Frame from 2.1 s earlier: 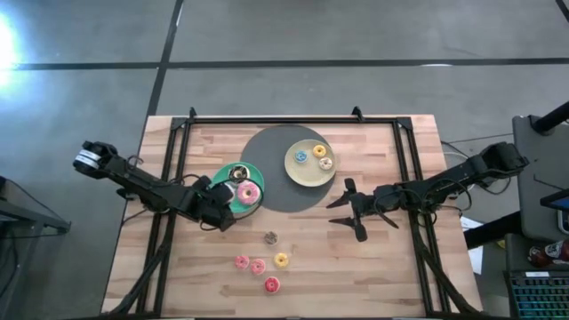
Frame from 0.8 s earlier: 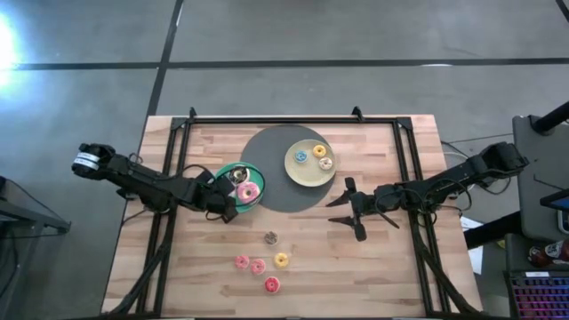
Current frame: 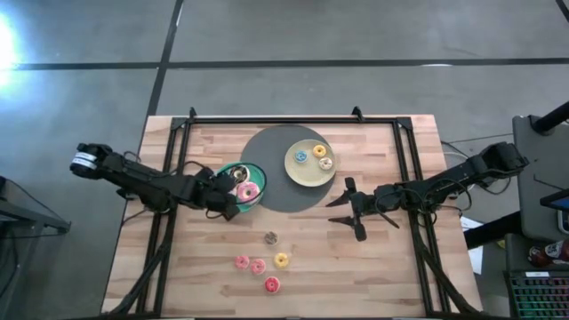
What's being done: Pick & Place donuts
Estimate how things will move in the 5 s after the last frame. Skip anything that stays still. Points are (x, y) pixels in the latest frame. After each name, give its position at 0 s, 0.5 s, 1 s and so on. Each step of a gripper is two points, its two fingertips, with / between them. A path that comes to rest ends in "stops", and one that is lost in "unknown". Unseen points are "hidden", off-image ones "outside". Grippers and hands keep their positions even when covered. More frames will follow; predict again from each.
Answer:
small yellow donut: (281, 260) (281, 260) (281, 260) (281, 260) (281, 260) (281, 259) (283, 254) (284, 250) (292, 223) (314, 176) (313, 164)
robot's left gripper: (226, 185)/(233, 194) (240, 199)/(246, 211) (239, 215)/(243, 227) stops
robot's right gripper: (328, 220)/(326, 207) (324, 228)/(321, 216) (295, 255)/(289, 243) (283, 273)/(277, 261) (281, 276)/(272, 258) (282, 271)/(275, 254) (281, 269)/(275, 256) (282, 267)/(277, 255) (287, 232)/(284, 219) (310, 179)/(312, 168) (308, 168)/(312, 159)

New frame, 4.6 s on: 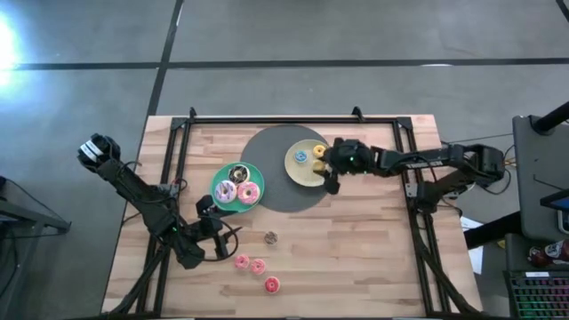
robot's left gripper: (238, 213)/(242, 225) (238, 212)/(242, 225) (238, 212)/(242, 225) (238, 212)/(242, 225) (238, 212)/(243, 225) (238, 213)/(243, 225) (238, 225)/(241, 238) (241, 238)/(242, 251) (245, 248)/(246, 262) (245, 250)/(246, 267) (244, 252)/(244, 270)
robot's right gripper: (313, 172)/(316, 162) (306, 168)/(310, 159) (307, 166)/(312, 157) (308, 166)/(312, 158) (308, 166)/(312, 158) (305, 166)/(312, 155) (301, 171)/(305, 157) (300, 203)/(299, 187) (302, 214)/(300, 198) stops

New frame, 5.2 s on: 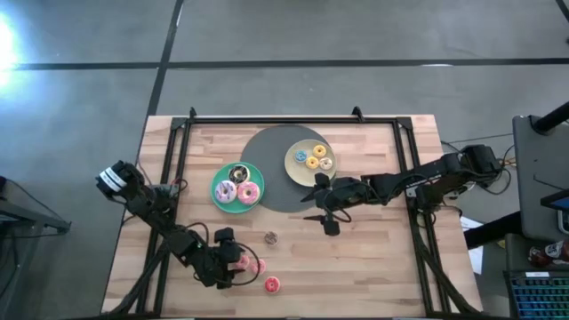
small pink donut: (242, 261) (242, 261) (242, 260) (243, 258) (243, 257) (246, 249) (262, 212) (278, 175) (289, 167) (299, 166) (297, 164)
robot's left gripper: (244, 253)/(244, 270) (244, 252)/(244, 269) (244, 253)/(244, 268) (244, 253)/(244, 267) (244, 254)/(244, 265) (247, 245)/(247, 257) (264, 199)/(267, 210) (278, 164)/(282, 173) (298, 160)/(302, 169) stops
robot's right gripper: (304, 218)/(301, 202) (305, 218)/(302, 203) (305, 218)/(303, 204) (304, 218)/(302, 204) (305, 218)/(303, 204) (305, 218)/(303, 203) (313, 221)/(310, 206) (326, 219)/(325, 205) (328, 220)/(326, 206) stops

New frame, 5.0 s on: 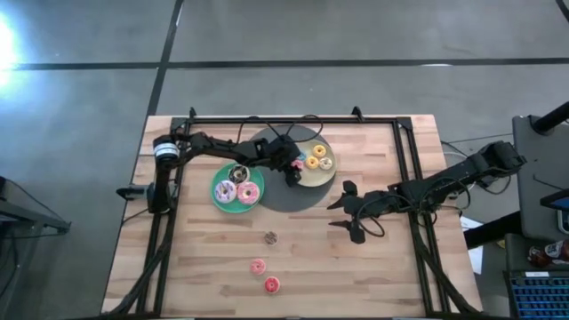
robot's left gripper: (295, 160)/(300, 168) (294, 158)/(299, 167) (291, 154)/(296, 165) (272, 170)/(276, 184) (254, 189)/(258, 204) (252, 200)/(254, 215) (246, 202)/(249, 219) stops
robot's right gripper: (329, 224)/(327, 210) (329, 224)/(327, 210) (328, 223)/(326, 210) (317, 231)/(313, 217) (288, 241)/(284, 226) (275, 251)/(269, 232) (270, 250)/(265, 232) stops

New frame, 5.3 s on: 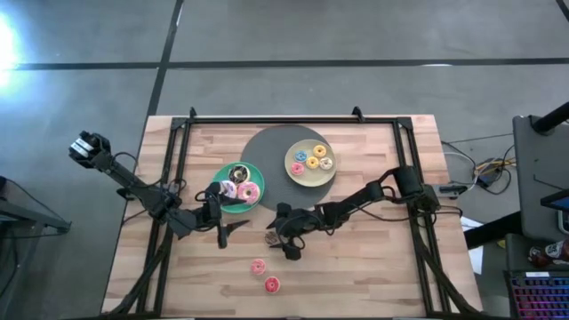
small chocolate striped donut: (271, 238) (271, 238) (271, 238) (271, 237) (270, 235) (272, 236) (275, 227) (293, 199) (304, 182) (310, 174) (310, 174)
robot's right gripper: (269, 246)/(266, 229) (270, 245)/(268, 228) (270, 245)/(268, 228) (266, 246)/(264, 228) (267, 244)/(265, 230) (268, 243)/(267, 231) (271, 236)/(269, 223) (284, 205)/(283, 193) (305, 176)/(308, 166) stops

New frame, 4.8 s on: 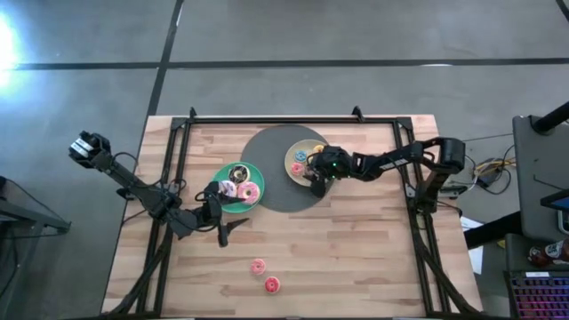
small pink donut: (258, 266) (258, 266) (258, 266) (258, 266) (258, 266) (258, 266) (259, 267) (259, 266) (263, 251) (275, 218) (286, 184)
robot's left gripper: (245, 200)/(249, 217) (245, 200)/(249, 217) (247, 216)/(248, 232) (257, 243)/(256, 259) (263, 254)/(262, 270) (263, 257)/(262, 273) (263, 260)/(262, 276) (262, 260)/(262, 273) (263, 260)/(262, 272) (275, 227)/(276, 238) (288, 180)/(291, 190)
robot's right gripper: (302, 177)/(306, 167) (302, 179)/(307, 166) (300, 191)/(302, 174) (303, 221)/(301, 203) (305, 229)/(302, 211) (306, 231)/(303, 214) (306, 231)/(303, 214) (307, 232)/(303, 214) (306, 231)/(303, 215) (315, 235)/(311, 219) (327, 234)/(324, 217)

